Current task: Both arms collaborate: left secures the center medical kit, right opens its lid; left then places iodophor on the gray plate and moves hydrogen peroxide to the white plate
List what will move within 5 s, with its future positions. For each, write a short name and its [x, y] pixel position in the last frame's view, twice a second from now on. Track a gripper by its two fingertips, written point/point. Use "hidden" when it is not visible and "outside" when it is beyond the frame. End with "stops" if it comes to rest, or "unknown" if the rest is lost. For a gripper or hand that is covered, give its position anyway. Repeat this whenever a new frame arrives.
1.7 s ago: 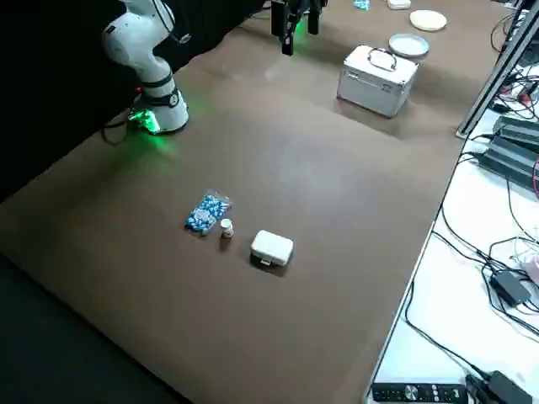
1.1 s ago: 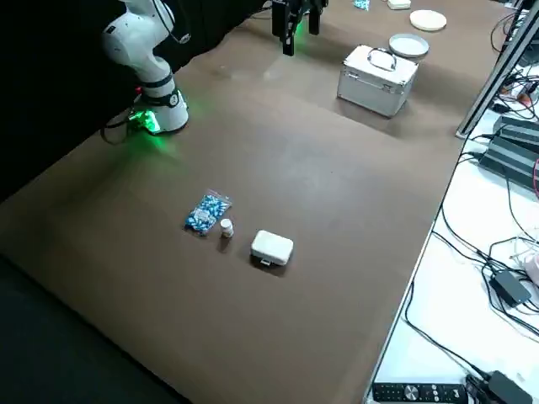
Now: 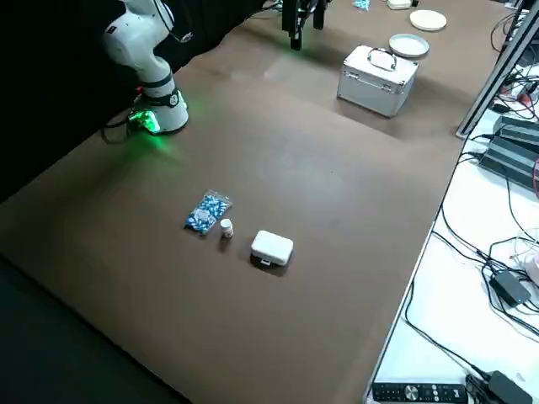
robot's left gripper: [414, 4]/outside [409, 22]/[399, 11] [402, 38]/[388, 27] [402, 52]/[385, 41] [407, 53]/[388, 44] [410, 62]/[389, 55] [405, 65]/[385, 58] [399, 68]/[380, 61] [393, 69]/[383, 65] stops
robot's right gripper: [297, 48]/[318, 29] [296, 50]/[316, 31] [298, 48]/[319, 29] [300, 49]/[320, 30] [301, 52]/[320, 33] [317, 48]/[332, 27] [348, 45]/[360, 24] [367, 44]/[376, 30] [377, 44]/[382, 36] [376, 51]/[381, 44] [375, 56]/[379, 49]

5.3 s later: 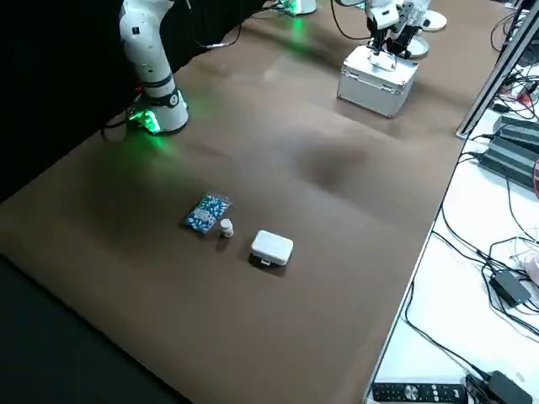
robot's left gripper: [389, 69]/[383, 66] [390, 69]/[383, 66] [390, 69]/[383, 66] [390, 69]/[383, 66] [390, 68]/[383, 66] [390, 68]/[383, 66] [390, 68]/[383, 66] [390, 68]/[383, 66] [390, 69]/[383, 66] [394, 69]/[382, 64] [400, 64]/[380, 56]
robot's right gripper: [377, 54]/[379, 50] [377, 54]/[379, 51] [374, 57]/[376, 54] [374, 57]/[376, 55] [372, 56]/[374, 53] [367, 59]/[369, 57] [360, 71]/[362, 68] [359, 72]/[361, 70] [358, 86]/[362, 80] [356, 91]/[363, 82] [354, 93]/[366, 78]

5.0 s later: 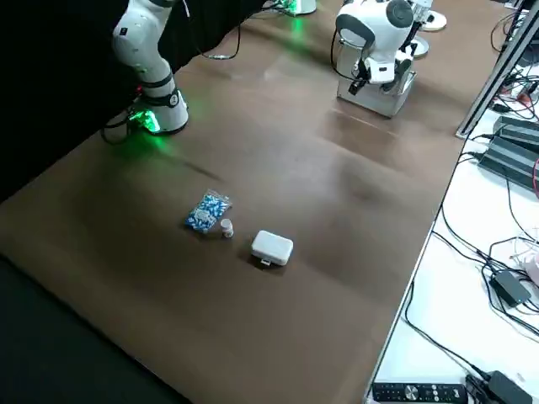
robot's left gripper: [400, 64]/[380, 56] [405, 50]/[385, 41] [395, 47]/[374, 38] [383, 55]/[362, 48] [383, 61]/[362, 56] [377, 67]/[358, 63] [375, 70]/[357, 66] [371, 71]/[356, 67] [368, 72]/[354, 69] stops
robot's right gripper: [354, 93]/[366, 78] [349, 85]/[362, 69] [361, 85]/[378, 64] [363, 102]/[379, 81] [353, 81]/[371, 59] [318, 44]/[341, 23] [308, 44]/[330, 24] [306, 41]/[330, 23] [308, 42]/[332, 25] [308, 46]/[330, 28] [308, 52]/[326, 33]

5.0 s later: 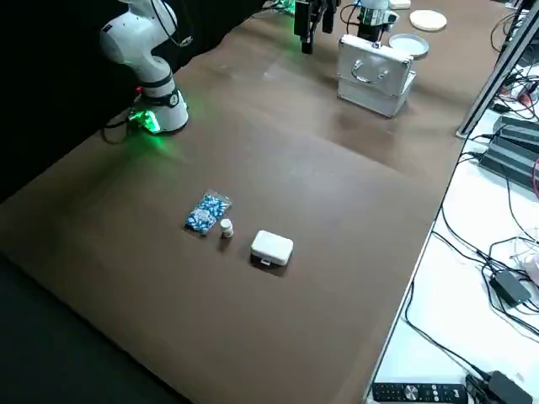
robot's left gripper: [367, 73]/[355, 70] [364, 73]/[353, 69] [361, 73]/[351, 70] [360, 74]/[351, 71] [360, 74]/[353, 72] [367, 69]/[360, 67] [392, 50]/[384, 49] [417, 34]/[408, 33] [436, 15]/[427, 14] outside outside

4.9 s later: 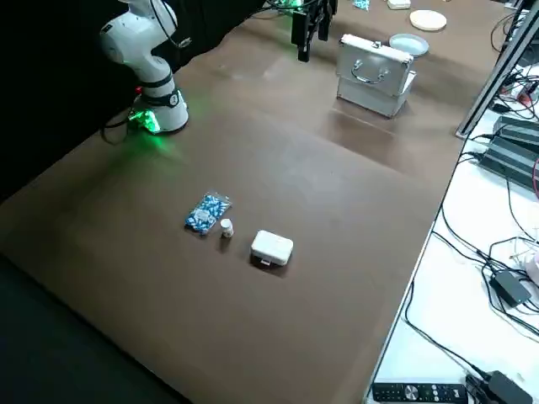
brown iodophor bottle with orange cap: hidden hidden hidden [427, 3] [421, 11] [413, 21] [410, 27] [407, 33] stops
robot's left gripper: outside outside outside outside [425, 1]/outside [420, 11]/[413, 9] [417, 18]/[410, 17] [415, 22]/[409, 21] [414, 24]/[408, 22] [422, 24]/[406, 19] [435, 8]/[417, 6]

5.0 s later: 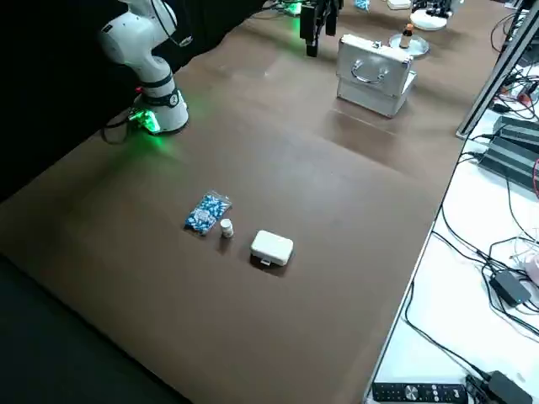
robot's left gripper: [435, 8]/[417, 6] outside outside [422, 0]/outside [409, 9]/[408, 4] [394, 26]/[397, 21] [391, 43]/[397, 36] [386, 60]/[391, 54] [388, 65]/[392, 60] [386, 69]/[390, 64] [386, 69]/[390, 65]
robot's right gripper: [313, 55]/[329, 36] [313, 54]/[330, 35] [311, 53]/[328, 34] [311, 52]/[327, 33] [310, 54]/[327, 34] [300, 62]/[320, 43] [291, 68]/[313, 49] [291, 68]/[313, 49] [292, 67]/[314, 48] stops

